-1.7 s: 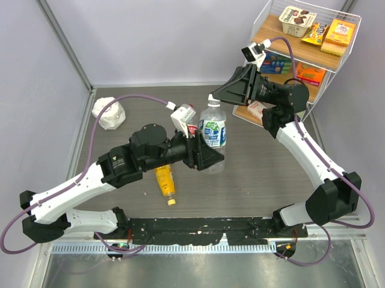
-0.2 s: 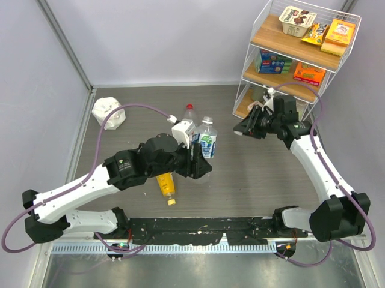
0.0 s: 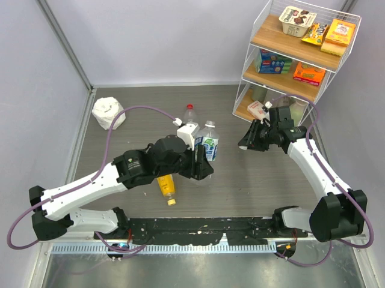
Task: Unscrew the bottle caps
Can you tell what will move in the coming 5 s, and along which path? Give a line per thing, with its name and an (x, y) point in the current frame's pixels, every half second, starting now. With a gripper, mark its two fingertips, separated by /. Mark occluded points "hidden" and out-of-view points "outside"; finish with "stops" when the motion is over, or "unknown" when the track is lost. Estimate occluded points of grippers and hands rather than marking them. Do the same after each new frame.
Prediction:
clear bottle with blue-green label: (206, 153) (210, 158) (210, 161) (210, 160) (212, 158) (216, 156) (220, 154) (230, 146) (240, 130) (243, 118) (241, 117)
white and blue bottle cap: (243, 146) (243, 160) stops
robot's left gripper: (200, 165)/(212, 169) (205, 173)/(217, 176) (205, 175)/(217, 178) (202, 173)/(214, 177) (208, 168)/(220, 172) (209, 167)/(221, 171) (207, 164)/(228, 172) (202, 162)/(223, 163) (189, 149)/(206, 143) (195, 136)/(211, 128) (192, 126)/(207, 117)
robot's right gripper: (240, 144)/(246, 147) (244, 159)/(251, 161) (239, 153)/(256, 159) (232, 122)/(247, 127) (214, 127)/(225, 132) (216, 128)/(220, 129) (218, 127)/(223, 128) (230, 124)/(236, 125) (245, 105)/(253, 105) (247, 97)/(255, 97) (244, 100)/(252, 100)

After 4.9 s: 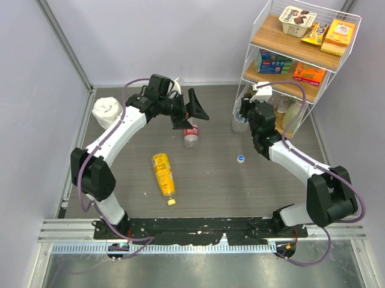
clear bottle with blue-green label: (241, 116) (241, 120) (241, 123) stops
red bottle cap: hidden hidden hidden hidden hidden (189, 106) hidden (194, 108) (196, 99) (198, 90) (201, 91)
robot's left gripper: (193, 127)/(208, 118) (191, 125)/(205, 116) (189, 127)/(204, 118) (183, 131)/(200, 123) (177, 132)/(195, 126) (180, 138)/(198, 135) (182, 141)/(198, 140) (181, 144)/(192, 144) (185, 134)/(196, 136) (182, 138)/(194, 141) (182, 140)/(194, 144)
robot's right gripper: (244, 99)/(252, 99) (244, 105)/(251, 105) (242, 108)/(253, 107) (242, 104)/(261, 104) (251, 82)/(272, 87) (253, 84)/(275, 94) (257, 77)/(277, 91) (247, 79)/(265, 92) (221, 69)/(238, 82) (193, 80)/(209, 92) (193, 88)/(204, 96)

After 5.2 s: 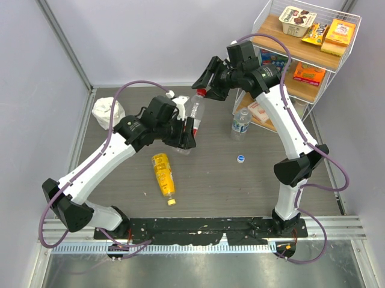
clear bottle with red label: (191, 123) (191, 124) (190, 126) (191, 128) (199, 129) (204, 129) (199, 129) (192, 127) (188, 125) (187, 126) (185, 128)
red bottle cap: (202, 92) (200, 92) (200, 94) (201, 96) (207, 92) (211, 90) (205, 93) (199, 92) (199, 92) (199, 93) (197, 95)
robot's left gripper: (183, 141)/(195, 145) (182, 142)/(194, 146) (180, 143)/(193, 147) (181, 147)/(194, 150) (196, 150)/(206, 152) (203, 150)/(211, 152) (198, 148)/(207, 151) (184, 149)/(196, 151) (178, 141)/(192, 146) (176, 141)/(190, 146) (174, 143)/(188, 148)
robot's right gripper: (193, 88)/(204, 96) (194, 88)/(204, 95) (196, 90)/(202, 94) (192, 94)/(198, 97) (202, 88)/(203, 91) (207, 85)/(207, 88) (210, 72)/(211, 79) (193, 72)/(209, 80) (192, 87)/(209, 94) (195, 91)/(202, 94) (194, 93)/(200, 96)

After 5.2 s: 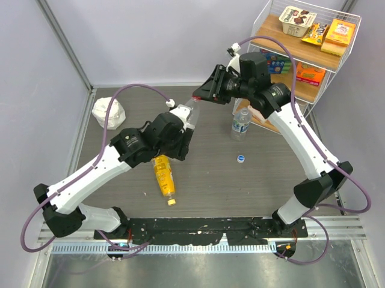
clear bottle with red label: (184, 130) (196, 127) (203, 128) (198, 132) (188, 132) (189, 130) (193, 131) (196, 137) (198, 145) (193, 146) (183, 142)
red bottle cap: (197, 97) (205, 90) (208, 87) (203, 93) (194, 96) (197, 95) (203, 98) hidden hidden hidden hidden
robot's left gripper: (174, 145)/(187, 151) (191, 148)/(204, 153) (204, 152)/(214, 157) (196, 155)/(206, 160) (180, 154)/(193, 158) (181, 148)/(195, 152) (184, 150)/(198, 154) (183, 152)/(197, 157) (190, 162)/(203, 167) (193, 170)/(204, 174) (180, 162)/(193, 164)
robot's right gripper: (195, 94)/(200, 97) (205, 89)/(207, 91) (210, 86)/(209, 87) (220, 77)/(220, 81) (221, 65)/(232, 72) (189, 93)/(207, 99) (194, 97)/(204, 101) (196, 99)/(203, 101) (208, 94)/(212, 95) (212, 95)/(213, 96) (214, 122)/(219, 123)

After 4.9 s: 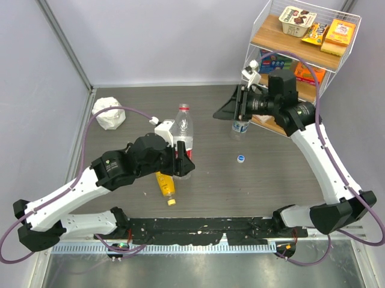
clear bottle with red label: (183, 143) (187, 139) (191, 139) (194, 139) (199, 142) (204, 145) (207, 144) (210, 135) (214, 116) (212, 102) (211, 102)
robot's left gripper: (181, 163)/(194, 165) (183, 158)/(196, 161) (193, 157)/(205, 161) (192, 157)/(204, 161) (194, 162)/(205, 167) (198, 164)/(209, 170) (196, 162)/(211, 171) (195, 150)/(216, 157) (184, 123)/(202, 119) (183, 118)/(199, 111) (183, 114)/(199, 107)
robot's right gripper: (214, 116)/(218, 117) (227, 157)/(234, 157) (227, 155)/(239, 156) (226, 147)/(247, 147) (213, 119)/(228, 122) (207, 106)/(215, 111) (205, 106)/(208, 108) (212, 101)/(218, 102) (217, 81)/(224, 81) (209, 80)/(215, 78) (208, 81)/(214, 78)

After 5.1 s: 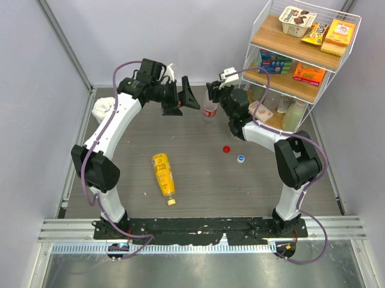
yellow bottle with yellow cap: (164, 178) (164, 178) (164, 178) (164, 178) (164, 178) (166, 179) (168, 181) (171, 181) (174, 180) (176, 178) (178, 171)
robot's left gripper: (182, 114)/(199, 107) (182, 113)/(199, 105) (179, 119)/(196, 111) (163, 142)/(182, 136) (153, 185)/(173, 176) (164, 197)/(183, 188) (187, 190)/(206, 183) (193, 168)/(214, 166) (168, 182)/(190, 182) (160, 191)/(180, 188) (163, 179)/(182, 175)
robot's right gripper: (208, 84)/(215, 82) (206, 89)/(218, 86) (204, 87)/(222, 83) (207, 68)/(226, 68) (216, 83)/(234, 85) (218, 100)/(235, 103) (227, 96)/(244, 103) (224, 93)/(239, 100) (213, 99)/(227, 107) stops

